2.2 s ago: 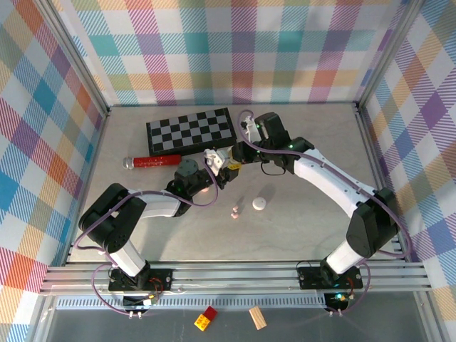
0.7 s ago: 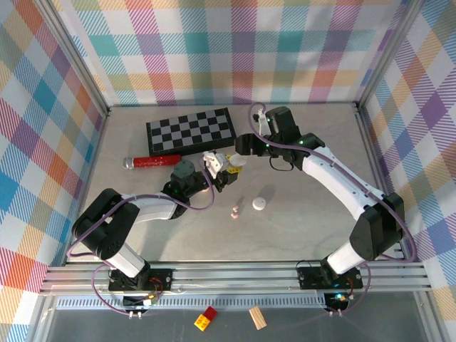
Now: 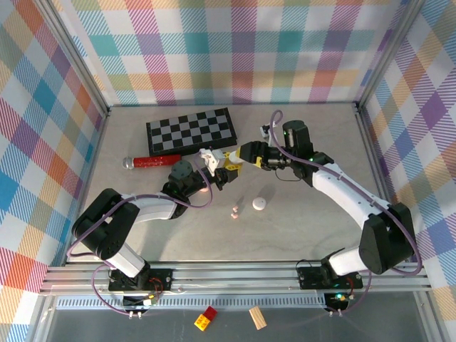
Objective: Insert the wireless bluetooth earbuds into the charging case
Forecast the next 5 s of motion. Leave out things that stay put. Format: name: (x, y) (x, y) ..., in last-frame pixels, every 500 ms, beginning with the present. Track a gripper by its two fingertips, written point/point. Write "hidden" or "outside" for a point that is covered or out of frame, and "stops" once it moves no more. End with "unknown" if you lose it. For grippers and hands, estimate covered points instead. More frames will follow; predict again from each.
white charging case: (236, 157) (234, 155) (247, 157) (254, 167) (256, 169) (256, 168) hidden hidden hidden hidden hidden
pink charging case: (202, 185) (202, 185) hidden (202, 185) hidden (202, 185) (202, 185) (202, 185) (202, 185) (203, 185) (209, 180)
robot's left gripper: (237, 158)/(241, 164) (236, 156)/(240, 162) (228, 153)/(243, 173) (216, 165)/(232, 184) (205, 163)/(224, 176) (177, 160)/(196, 156) (160, 169)/(174, 156) (151, 177)/(161, 161) (153, 177)/(163, 161) (155, 176)/(164, 161) (155, 170)/(166, 156)
robot's right gripper: (237, 154)/(246, 159) (238, 153)/(241, 155) (245, 152)/(248, 154) (258, 165)/(261, 168) (256, 161)/(265, 168) (244, 158)/(260, 158) (204, 183)/(216, 171) (200, 190)/(208, 180) (202, 191)/(208, 182) (201, 190)/(207, 182) (207, 187)/(212, 181)

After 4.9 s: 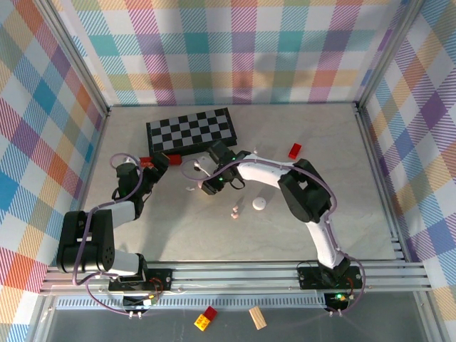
pink charging case: (204, 185) (229, 160) (235, 165) (240, 170) (240, 174) (239, 177) (240, 179) (241, 180) (241, 180) (242, 180) (244, 177)
robot's left gripper: (155, 173)/(165, 158) (180, 155)/(196, 158) (222, 164)/(232, 183) (240, 174)/(242, 193) (242, 177)/(243, 193) (243, 178)/(243, 192) stops
robot's right gripper: (205, 189)/(210, 183) (229, 167)/(235, 160) (245, 169)/(248, 161) (244, 180)/(245, 171) (244, 185)/(245, 177) (243, 186)/(244, 179) (244, 187)/(245, 180) (245, 189)/(246, 180) (245, 188)/(247, 175) (248, 182)/(251, 168) (251, 175)/(258, 158)

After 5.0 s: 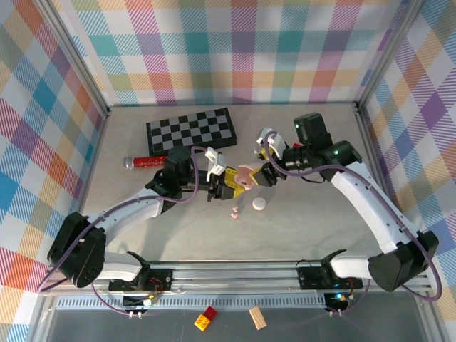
pink charging case: (244, 177) (242, 169) (228, 157) (220, 152) (212, 147) (209, 145) (204, 142) (194, 138) (188, 136) stops
robot's left gripper: (244, 181)/(244, 189) (240, 173)/(241, 181) (227, 163)/(229, 169) (215, 156)/(218, 162) (213, 153)/(216, 159) (212, 152)/(215, 158) (205, 148)/(209, 153) (191, 143)/(196, 147) stops
robot's right gripper: (251, 175)/(258, 158) (266, 157)/(280, 146) (255, 181)/(269, 184) (234, 197)/(245, 200) (230, 203)/(240, 206) (226, 202)/(235, 205) (227, 205)/(238, 204) (227, 211)/(236, 203) (228, 210)/(234, 202) (230, 209)/(234, 202) (232, 208)/(235, 203)

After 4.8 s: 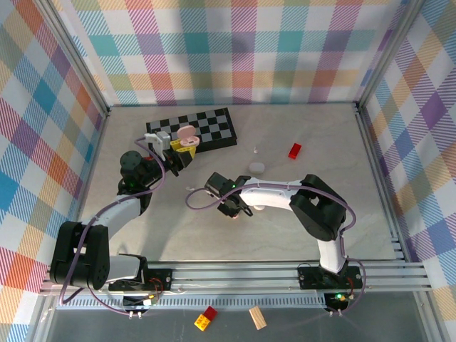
pink earbud: hidden hidden hidden (242, 195) (242, 195) (246, 196) (249, 196) (258, 187) (266, 188) (269, 187) (269, 186)
robot's right gripper: (231, 208)/(235, 203) (234, 205)/(238, 202) (243, 189)/(249, 188) (240, 194)/(249, 194) (241, 193)/(245, 193) (245, 193)/(250, 194) (247, 193)/(251, 193) (256, 184)/(261, 186) (265, 186)/(272, 188) (267, 184)/(276, 187) (258, 175)/(269, 177)

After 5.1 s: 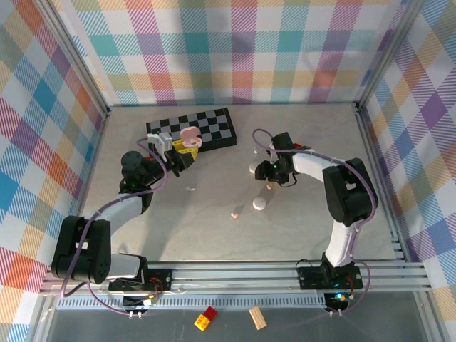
pink charging case: (191, 138) (192, 138) (192, 138) (192, 138) (192, 138) (192, 138) (194, 140) (211, 148) (225, 155) (227, 157) (228, 159)
pink earbud: (269, 186) (268, 189) (268, 190) (268, 190) hidden (268, 194) (269, 195) hidden hidden hidden (231, 162)
robot's left gripper: (192, 144)/(196, 148) (192, 144)/(197, 149) (193, 144)/(197, 149) (193, 144)/(197, 149) (193, 144)/(197, 149) (193, 144)/(197, 149) (195, 146)/(200, 151) (211, 155)/(215, 161) (224, 160)/(227, 167) (228, 165)/(230, 171) (229, 165)/(231, 172)
robot's right gripper: (258, 178)/(269, 180) (260, 186)/(271, 188) (263, 189)/(273, 191) (259, 182)/(268, 185) (260, 189)/(267, 192) (263, 191)/(266, 193) (266, 192)/(269, 193) (264, 170)/(267, 170) (247, 160)/(250, 159) (234, 159)/(236, 158) (232, 159)/(234, 157)

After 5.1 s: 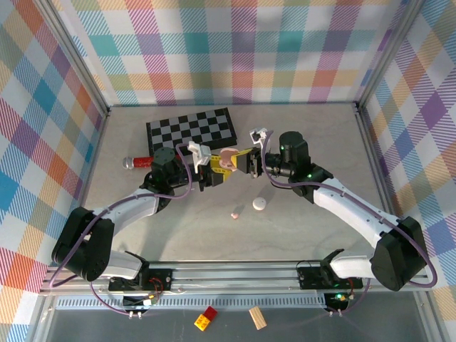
pink charging case: (229, 159) (229, 156) (229, 154) (225, 151) (219, 149) (214, 146) stops
pink earbud: (231, 162) (232, 160) hidden (230, 155) (225, 152) (219, 149) stops
robot's left gripper: (229, 164)/(231, 171) (229, 162)/(231, 169) (229, 160)/(231, 167) (222, 154)/(224, 160) (212, 149)/(215, 155) (211, 149)/(214, 157) stops
robot's right gripper: (232, 159)/(234, 157) (232, 158)/(234, 157) (233, 160)/(240, 154) (245, 170)/(253, 164) (236, 201)/(245, 202) (232, 218)/(242, 222) (231, 218)/(240, 222) (229, 213)/(237, 217) (227, 212)/(233, 215) (226, 210)/(232, 212) (225, 209)/(231, 211)

